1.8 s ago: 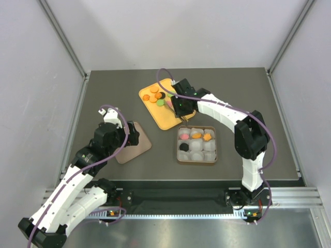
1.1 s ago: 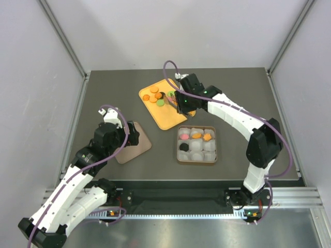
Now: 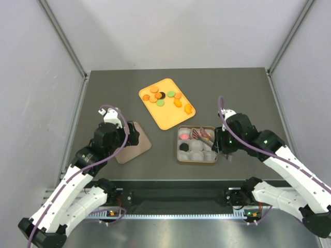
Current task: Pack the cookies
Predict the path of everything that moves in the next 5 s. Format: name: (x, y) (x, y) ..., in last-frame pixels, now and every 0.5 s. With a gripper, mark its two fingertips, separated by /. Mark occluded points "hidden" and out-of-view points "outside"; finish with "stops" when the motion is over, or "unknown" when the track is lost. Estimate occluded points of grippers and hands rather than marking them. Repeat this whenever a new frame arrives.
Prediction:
metal tongs: (209, 143) (211, 149) (209, 149) (202, 134) (178, 112) (170, 109) (170, 109) (169, 109) (171, 107) (176, 106) (199, 121)
pink round cookie: (199, 134) (199, 141) (195, 145) stops
green round cookie: (160, 103) (160, 103) (160, 103) (160, 103) (160, 103) (160, 103) (161, 103) (161, 103) (162, 100) (166, 98) (188, 110)
robot's right gripper: (213, 148)/(219, 147) (214, 155)/(219, 153) (212, 156)/(219, 155) (206, 137)/(213, 135) (175, 114)/(181, 112) (168, 113)/(175, 111) (167, 113)/(173, 111) (169, 114)/(174, 112) (169, 112)/(173, 111) (175, 110)/(180, 109) (203, 128)/(207, 127)

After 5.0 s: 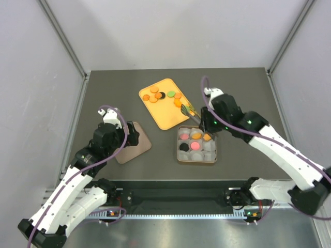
metal tongs: (198, 120) (219, 145) (221, 152) (222, 156) (222, 156) (223, 156) (223, 155) (205, 133) (187, 111) (179, 100) (178, 100)
green round cookie: (187, 109) (209, 133) (211, 140) (212, 144) (210, 146) (209, 147) stops
robot's right gripper: (201, 126)/(205, 125) (220, 150)/(226, 149) (223, 158)/(228, 157) (224, 162)/(229, 161) (223, 162)/(229, 161) (223, 162)/(230, 161) (222, 159)/(229, 158) (201, 127)/(208, 125) (181, 106)/(186, 105) (178, 103)/(184, 101) (177, 103)/(184, 101)

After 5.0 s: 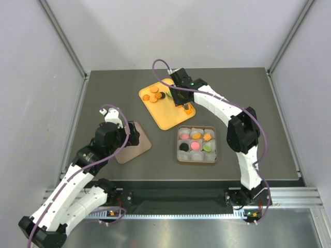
metal tongs: (178, 100) (177, 99) (177, 100) (177, 99) (183, 102) (193, 110) (208, 142) (207, 157) (205, 159) stops
green round cookie: (171, 94) (171, 94) (171, 94) (171, 94) (175, 96) (183, 103) (193, 134) (189, 151) (188, 154) (187, 155) (184, 157)
robot's right gripper: (177, 103)/(184, 101) (177, 102)/(183, 100) (177, 103)/(183, 101) (177, 103)/(182, 101) (180, 99)/(185, 97) (197, 116)/(202, 115) (213, 147)/(217, 145) (212, 161)/(216, 159) (210, 163)/(214, 161) stops

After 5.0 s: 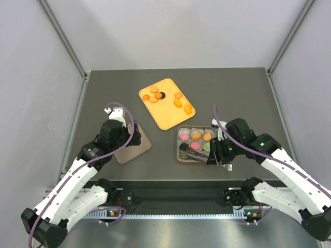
metal tongs: (204, 158) (204, 155) (200, 133) (188, 104) (186, 102) (185, 102) stops
robot's right gripper: (208, 163)/(213, 161) (208, 162)/(213, 160) (204, 137)/(209, 135) (187, 107)/(192, 106) (186, 104)/(192, 103) (185, 106)/(191, 105) (183, 105)/(189, 104) stops

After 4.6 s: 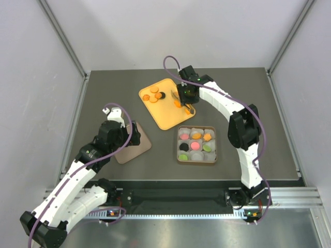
metal tongs: (183, 102) (184, 101) (183, 99) (184, 97) (196, 113) (212, 146) (214, 157) (214, 160) (211, 150) (196, 123) (173, 92)
orange round cookie: (178, 95) (178, 95) (177, 94) (177, 92) (185, 104) (198, 137) (198, 151) (197, 156) stops
robot's right gripper: (183, 105)/(189, 104) (183, 104)/(188, 103) (183, 102)/(187, 102) (184, 102)/(189, 101) (200, 120)/(204, 119) (216, 152)/(221, 151) (217, 163)/(222, 161) (217, 163)/(223, 161) (217, 161)/(223, 159) (195, 118)/(201, 117) (172, 96)/(178, 95)

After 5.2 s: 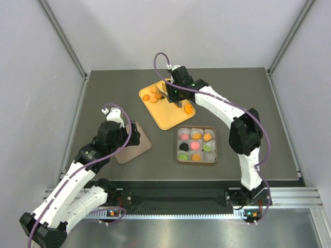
metal tongs: (169, 95) (164, 98) (163, 101) (163, 101) (163, 100) (164, 100) (168, 99) (198, 122) (217, 143) (222, 157) (223, 162)
orange swirl cookie: (158, 96) (158, 96) (158, 96) (158, 96) (158, 95) (158, 94) (160, 92) (188, 112) (206, 131) (209, 148) (209, 155)
robot's right gripper: (168, 100)/(174, 98) (163, 101)/(169, 99) (162, 104)/(168, 102) (163, 105)/(169, 102) (163, 106)/(169, 103) (163, 104)/(168, 102) (167, 100)/(172, 98) (198, 121)/(204, 119) (221, 151)/(227, 150) (223, 163)/(229, 162) (225, 167)/(231, 166)

